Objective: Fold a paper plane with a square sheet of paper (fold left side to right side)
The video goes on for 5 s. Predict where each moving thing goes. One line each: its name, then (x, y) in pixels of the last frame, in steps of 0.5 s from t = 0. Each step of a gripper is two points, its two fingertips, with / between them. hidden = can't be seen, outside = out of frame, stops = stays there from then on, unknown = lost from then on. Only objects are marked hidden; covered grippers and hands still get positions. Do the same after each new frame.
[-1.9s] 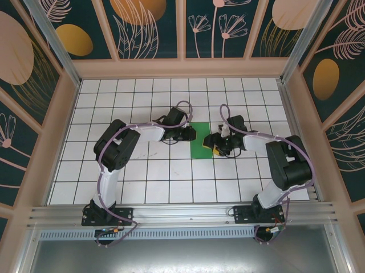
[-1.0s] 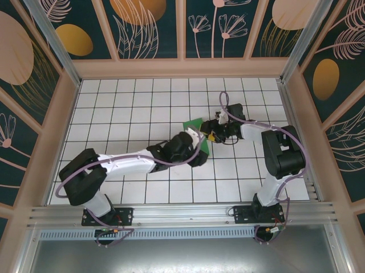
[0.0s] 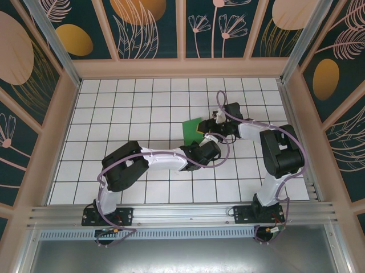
robot's left gripper: (197, 146)/(206, 154) (201, 150)/(202, 150) (202, 145)/(203, 145) (203, 146)/(203, 146) (200, 145)/(201, 145) (196, 145)/(196, 145) (192, 146)/(192, 146) stops
robot's right gripper: (197, 131)/(203, 136) (197, 128)/(204, 134) (215, 118)/(222, 123) (213, 144)/(213, 144) (208, 152)/(208, 152) stops

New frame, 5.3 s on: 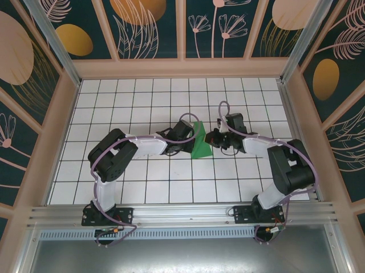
robot's left gripper: (190, 144)/(190, 144) (190, 144)/(191, 144) (190, 144)/(190, 144) (190, 144)/(191, 144) (196, 141)/(198, 142) (199, 148)/(201, 148) (196, 155)/(197, 155) stops
robot's right gripper: (204, 140)/(205, 140) (196, 141)/(196, 141) (198, 142)/(198, 142) (199, 143)/(199, 143) (199, 143)/(199, 143) (199, 143)/(199, 144) (199, 143)/(199, 144) (199, 143)/(199, 143) (195, 147)/(195, 147) (196, 148)/(197, 148) (199, 144)/(199, 144)

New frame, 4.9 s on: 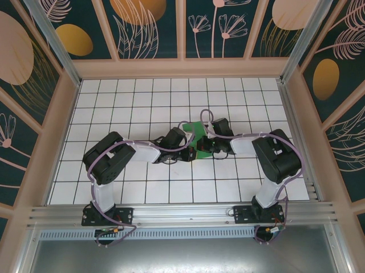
robot's left gripper: (195, 156)/(195, 156) (195, 156)/(195, 156) (195, 156)/(195, 156) (194, 156)/(195, 156) (195, 157)/(196, 157) (194, 157)/(194, 158) (192, 159)/(193, 159) (193, 155)/(193, 155) (193, 155)/(194, 155) (190, 159)/(191, 159) (179, 142)/(184, 142)
robot's right gripper: (197, 146)/(198, 146) (204, 139)/(204, 139) (209, 131)/(209, 132) (200, 143)/(200, 143) (199, 143)/(200, 143) (199, 143)/(200, 143) (199, 143)/(200, 143) (199, 143)/(200, 143) (199, 143)/(200, 143) (199, 142)/(199, 143) (200, 130)/(206, 131)

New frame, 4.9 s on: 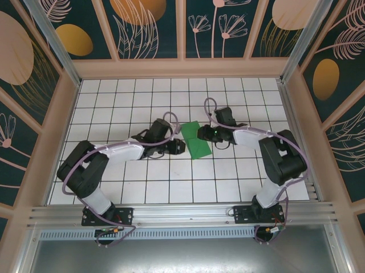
green paper sheet: (196, 140) (196, 140) (196, 140) (195, 139) (194, 138) (199, 124) (201, 106) (194, 107) (193, 109) (185, 123) (177, 136)
robot's left gripper: (182, 148)/(185, 148) (184, 142)/(190, 141) (189, 139)/(189, 139) (186, 138)/(186, 138) (182, 138)/(184, 138) (166, 122)/(180, 120) (184, 110)/(190, 112) (191, 113)/(193, 115) (192, 113)/(192, 113) (188, 117)/(188, 117) (172, 141)/(172, 141)
robot's right gripper: (198, 135)/(203, 136) (213, 131)/(224, 135) (206, 137)/(216, 141) (195, 137)/(203, 141) (192, 139)/(196, 141) (204, 120)/(204, 120) (204, 110)/(204, 110) (198, 112)/(198, 111) (199, 111)/(199, 110) (218, 109)/(230, 109) (243, 114)/(260, 119)

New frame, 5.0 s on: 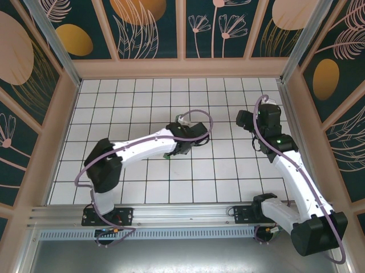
green paper sheet: (177, 136) (174, 144) (179, 147) (184, 146) (185, 145) (185, 145) (182, 147) stops
robot's left gripper: (172, 141)/(172, 141) (170, 146)/(170, 146) (182, 148)/(184, 150) (188, 138)/(199, 143) (159, 135)/(170, 133) (152, 132)/(163, 129) (148, 130)/(160, 127) (156, 140)/(165, 137) (163, 149)/(172, 145) (168, 153)/(177, 149) (172, 153)/(181, 149)
robot's right gripper: (243, 114)/(260, 119) (243, 116)/(260, 121) (240, 121)/(257, 126) (227, 130)/(242, 135) (201, 131)/(215, 136) (187, 128)/(202, 132) (177, 127)/(191, 129) (182, 124)/(189, 125) (185, 131)/(188, 131) (188, 133)/(190, 133) (188, 133)/(190, 133)

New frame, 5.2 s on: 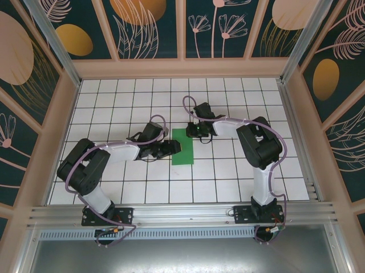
robot's left gripper: (170, 153)/(180, 149) (171, 153)/(180, 150) (174, 154)/(182, 151) (176, 152)/(181, 150) (179, 149)/(183, 147) (179, 149)/(183, 147) (179, 149)/(183, 147) (177, 149)/(182, 147) (170, 136)/(174, 135) (187, 131)/(190, 131) (187, 134)/(189, 134)
robot's right gripper: (188, 133)/(190, 133) (188, 133)/(189, 133) (188, 133)/(189, 133) (185, 133)/(192, 133) (192, 140)/(205, 136) (181, 170)/(194, 158) (178, 164)/(188, 153) (181, 156)/(181, 156) (183, 156)/(183, 156) (184, 155)/(184, 155) (189, 150)/(190, 150)

